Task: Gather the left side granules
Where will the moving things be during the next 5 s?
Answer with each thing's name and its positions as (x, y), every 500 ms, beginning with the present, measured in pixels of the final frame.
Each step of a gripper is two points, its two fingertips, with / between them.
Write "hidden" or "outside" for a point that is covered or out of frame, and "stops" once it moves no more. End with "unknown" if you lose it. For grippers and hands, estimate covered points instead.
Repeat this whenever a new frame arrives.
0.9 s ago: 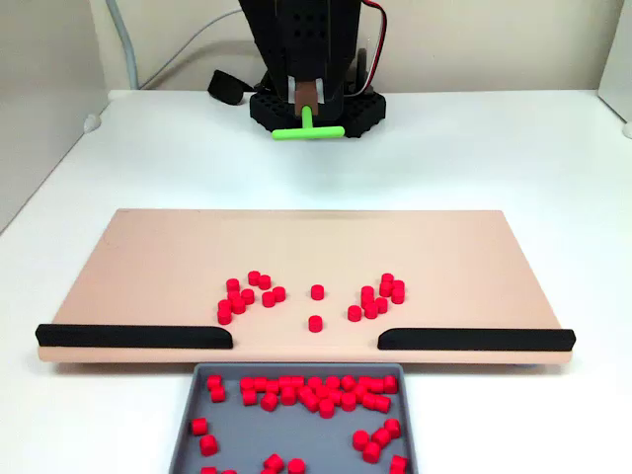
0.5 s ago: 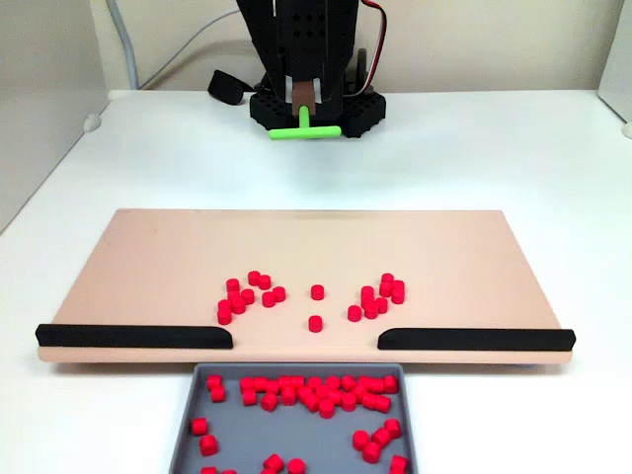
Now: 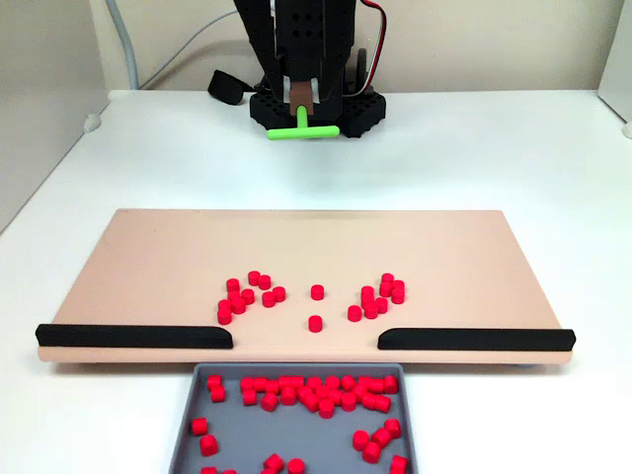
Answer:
green T-shaped pusher with brown handle: (302, 113) (304, 113) (302, 113) (300, 113) (306, 112) (333, 119) (369, 154) (447, 197) (481, 234) (483, 267) (478, 280)
gripper: (286, 95)/(300, 95) (286, 96)/(302, 96) (286, 96)/(301, 96) (286, 95)/(301, 96) (286, 95)/(301, 96) (332, 91)/(346, 92) (377, 129)/(387, 134) (480, 180)/(488, 187) (516, 213)/(523, 221) (518, 246)/(525, 255) (510, 264)/(515, 273)

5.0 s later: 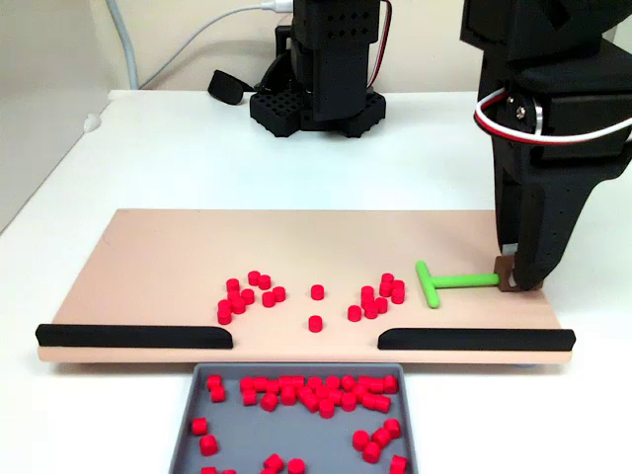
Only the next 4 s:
green T-shaped pusher with brown handle: (478, 280) (460, 286) (441, 291) (417, 294) (450, 272) (434, 227) (361, 178) (302, 140) (296, 146)
red cylindrical granule: (387, 279) (381, 279) (374, 279) (347, 277) (335, 276) stops
red cylindrical granule: (386, 289) (374, 288) (362, 286) (341, 284) (332, 283) stops
red cylindrical granule: (398, 287) (387, 288) (376, 288) (349, 290) (337, 290) stops
red cylindrical granule: (398, 296) (388, 297) (377, 297) (350, 299) (338, 299) stops
red cylindrical granule: (367, 293) (364, 294) (360, 294) (338, 294) (327, 294) stops
red cylindrical granule: (367, 301) (367, 302) (366, 302) (340, 304) (327, 304) stops
red cylindrical granule: (381, 305) (380, 306) (379, 306) (352, 307) (339, 307) stops
red cylindrical granule: (370, 311) (369, 311) (368, 311) (349, 315) (340, 315) stops
red cylindrical granule: (354, 313) (354, 313) (354, 313) (338, 318) (330, 321) stops
gripper: (510, 264)/(515, 273) (490, 276)/(493, 286) (465, 282)/(468, 293) (428, 289)/(430, 300) (446, 273)/(449, 282) (497, 161)/(510, 167) (338, 113)/(354, 114) (281, 120)/(296, 121) (280, 126)/(296, 127)

